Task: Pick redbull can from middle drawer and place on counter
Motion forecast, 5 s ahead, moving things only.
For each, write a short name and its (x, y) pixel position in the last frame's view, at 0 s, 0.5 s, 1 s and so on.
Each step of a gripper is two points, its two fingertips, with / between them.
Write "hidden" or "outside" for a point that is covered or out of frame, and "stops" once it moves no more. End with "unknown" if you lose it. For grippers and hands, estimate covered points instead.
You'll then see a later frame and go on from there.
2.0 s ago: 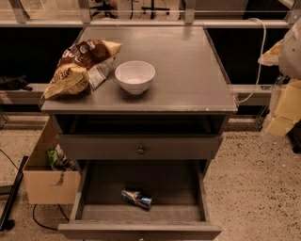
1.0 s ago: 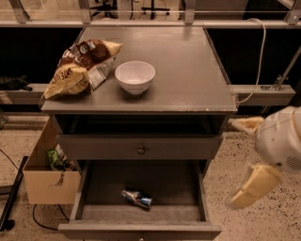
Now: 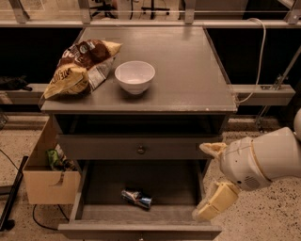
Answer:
robot gripper with yellow fingers: (200, 146)/(194, 217) (195, 153)/(182, 218) (190, 160)/(169, 219) (186, 165)/(161, 217) (183, 168)/(158, 214) (175, 171)/(151, 213) (160, 173)/(137, 211) (158, 173)/(136, 211) (154, 175)/(131, 210) (155, 178)/(130, 212) (154, 180)/(128, 213)

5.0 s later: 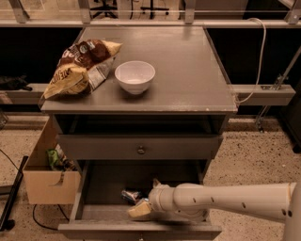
robot gripper with yellow fingers: (154, 180)/(128, 213) (153, 177)/(128, 211) (153, 174)/(129, 209) (153, 175)/(130, 212) (152, 177)/(130, 214) (148, 182)/(132, 208) (143, 187)/(134, 201) (142, 187)/(134, 200) (142, 187)/(134, 200) stops

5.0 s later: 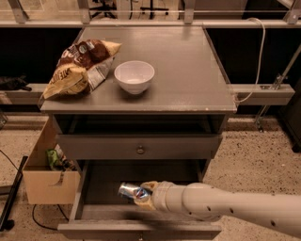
blue and silver Red Bull can: (137, 193) (146, 188) (159, 173) (162, 165) (165, 158) (172, 142) (185, 112) (183, 100) (180, 88) (178, 80) (178, 78)
robot gripper with yellow fingers: (141, 185)/(134, 201) (150, 180)/(143, 198) (165, 163)/(156, 184) (168, 156)/(159, 176) (171, 148)/(163, 169) (178, 132)/(169, 153) (192, 102)/(182, 122) (190, 90)/(180, 110) (187, 78)/(178, 98) (185, 70)/(177, 89) (184, 67)/(176, 86)

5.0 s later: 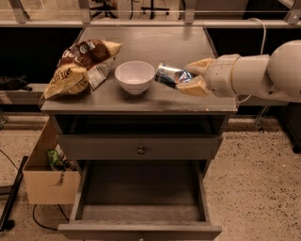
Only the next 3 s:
blue and silver Red Bull can: (178, 78) (188, 79) (190, 81) (189, 84) (187, 87) (189, 87) (190, 87)
robot gripper with yellow fingers: (184, 67)/(176, 86) (195, 68)/(186, 86) (197, 70)/(189, 88) (194, 74)/(187, 91) (192, 77)/(186, 93) (199, 68)/(186, 103) (206, 60)/(186, 112)

